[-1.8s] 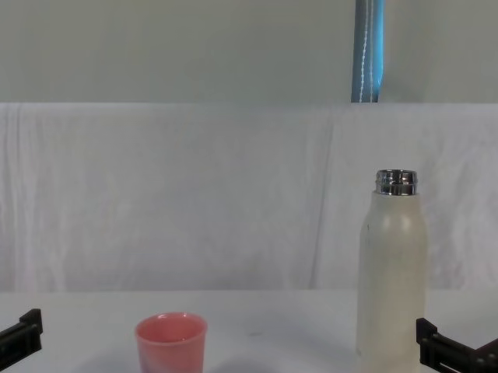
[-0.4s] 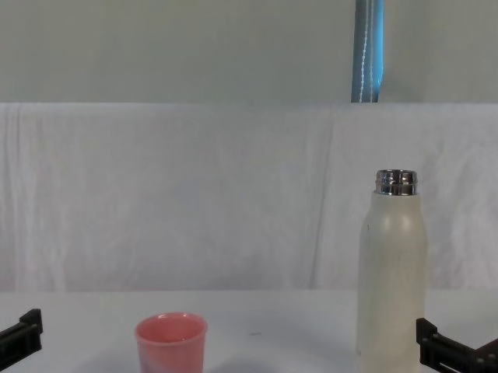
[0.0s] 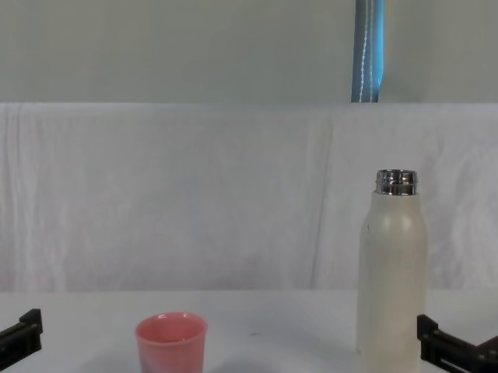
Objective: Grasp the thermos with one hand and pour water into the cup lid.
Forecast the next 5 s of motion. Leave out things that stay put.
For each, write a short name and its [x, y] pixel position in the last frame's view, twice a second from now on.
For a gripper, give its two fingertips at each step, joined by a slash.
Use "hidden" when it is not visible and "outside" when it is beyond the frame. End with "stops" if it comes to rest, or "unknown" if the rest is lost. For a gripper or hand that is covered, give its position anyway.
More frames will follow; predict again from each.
robot's right gripper: [421, 314]/outside [422, 284]/outside [401, 246]/[472, 238] [387, 221]/[453, 212] [374, 218]/[438, 210] [367, 228]/[429, 222] [366, 243]/[428, 238] [368, 253]/[429, 249] [362, 254]/[423, 249] [352, 253]/[412, 248] [350, 258]/[409, 253]

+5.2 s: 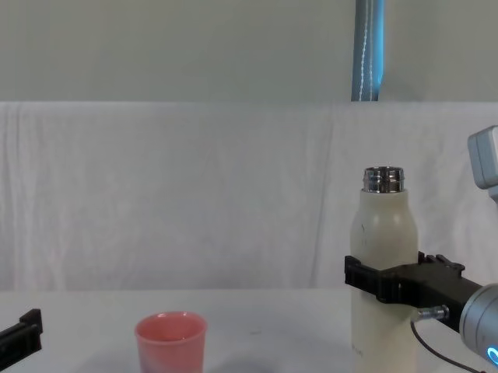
cream thermos bottle: [384, 281] [383, 281] [384, 281] [383, 280] [370, 269] [343, 248] [319, 241] [302, 256] [298, 267] [296, 268] [286, 268]
robot's right gripper: [348, 256]/[408, 252] [347, 253]/[407, 249] [349, 253]/[406, 250] [349, 253]/[406, 250] [344, 238]/[400, 230] [306, 226]/[356, 193] [276, 250]/[316, 197] [268, 273]/[300, 214] [270, 289]/[294, 226] [273, 286]/[296, 224] [263, 287]/[284, 224]

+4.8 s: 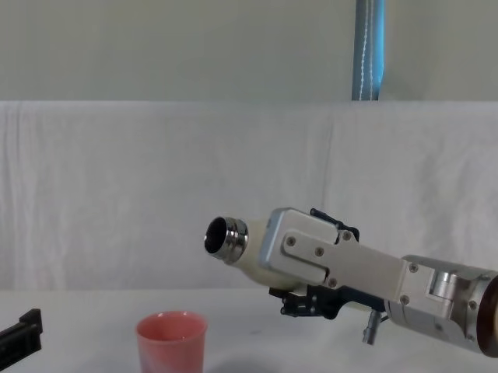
cream thermos bottle: [292, 266] [276, 270] [276, 270] [282, 266] [280, 265] [279, 264] [276, 262] [279, 259] [280, 257] stops
robot's right gripper: [269, 285]/[290, 222] [253, 294]/[274, 230] [251, 297]/[268, 232] [256, 293]/[271, 229] [255, 289]/[266, 225] [254, 292]/[262, 228] [253, 290]/[259, 226] [256, 289]/[261, 225] [257, 286]/[261, 222] stops

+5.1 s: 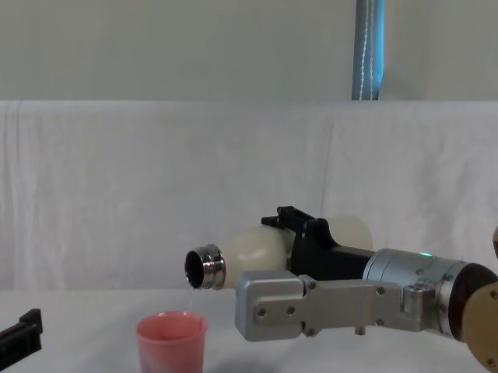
cream thermos bottle: [282, 256] [282, 255] [282, 255] [282, 254] [282, 253] [281, 254] [280, 254] [280, 253] [281, 253] [277, 249] [272, 244]
robot's right gripper: [258, 285]/[261, 221] [258, 284]/[261, 220] [260, 284]/[262, 221] [260, 284]/[262, 220] [260, 284]/[262, 220] [259, 285]/[261, 222] [258, 285]/[260, 221] [258, 284]/[259, 220] [258, 283]/[260, 220] [256, 284]/[258, 220] [245, 272]/[256, 207]

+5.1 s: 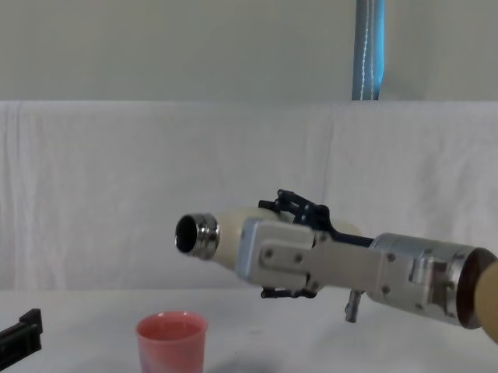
cream thermos bottle: [272, 242] [299, 240] [329, 233] [357, 237] [382, 252] [383, 259] [380, 268] [376, 275] [371, 277] stops
robot's right gripper: [245, 270]/[259, 205] [258, 248]/[296, 199] [288, 225]/[338, 197] [318, 213]/[371, 202] [352, 231]/[408, 223] [347, 228]/[402, 227] [347, 239]/[401, 237] [343, 245]/[397, 243] [338, 246]/[391, 243] stops

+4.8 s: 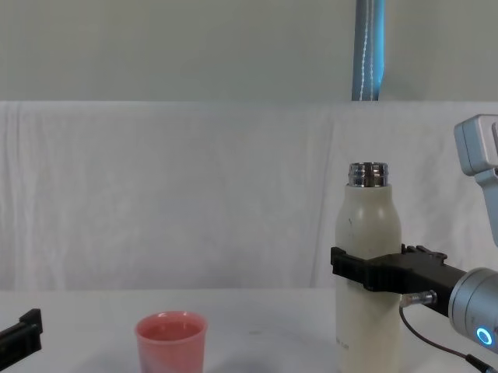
robot's right gripper: [335, 248]/[389, 244] [334, 247]/[390, 243] [334, 247]/[390, 243] [334, 247]/[390, 243] [339, 251]/[396, 247] [348, 265]/[405, 259] [365, 278]/[424, 271] [389, 264]/[454, 260] [402, 262]/[473, 258] [402, 279]/[474, 273] [392, 297]/[462, 287]

